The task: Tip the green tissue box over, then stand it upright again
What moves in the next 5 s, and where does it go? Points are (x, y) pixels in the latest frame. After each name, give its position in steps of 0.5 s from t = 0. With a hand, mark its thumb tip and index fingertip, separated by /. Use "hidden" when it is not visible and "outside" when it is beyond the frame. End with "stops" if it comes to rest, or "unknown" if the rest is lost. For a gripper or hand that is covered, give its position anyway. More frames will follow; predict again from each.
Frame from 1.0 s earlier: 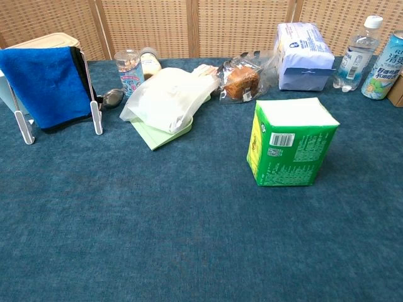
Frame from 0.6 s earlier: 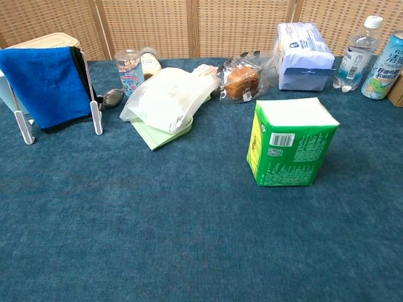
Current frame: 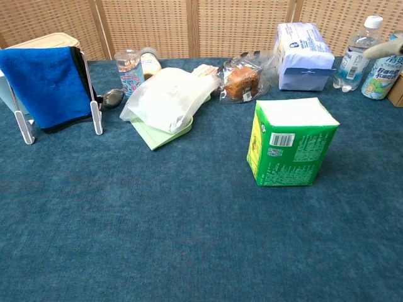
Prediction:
green tissue box: (290, 142) (290, 142) (290, 142) (288, 143) (259, 126) (269, 124) (279, 129) (292, 134) (295, 138) (295, 138) (297, 141)
five-fingered robot hand: (402, 143)/(363, 55) (341, 154)/(291, 75) (294, 159)/(251, 92) (286, 150)/(265, 107) (264, 134)/(246, 82) (278, 128)/(273, 80) (303, 150)/(281, 93) (331, 159)/(300, 76) (327, 156)/(280, 78) (315, 158)/(256, 95) (304, 157)/(257, 110)

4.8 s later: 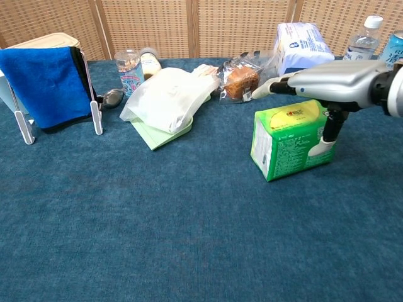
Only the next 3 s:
green tissue box: (295, 138) (300, 145) (266, 131) (244, 122) (267, 134) (282, 134) (285, 133)
five-fingered robot hand: (309, 154)/(253, 96) (295, 161)/(263, 131) (272, 140)/(249, 99) (258, 123)/(243, 77) (278, 131)/(270, 92) (300, 121)/(288, 65) (338, 114)/(326, 27)

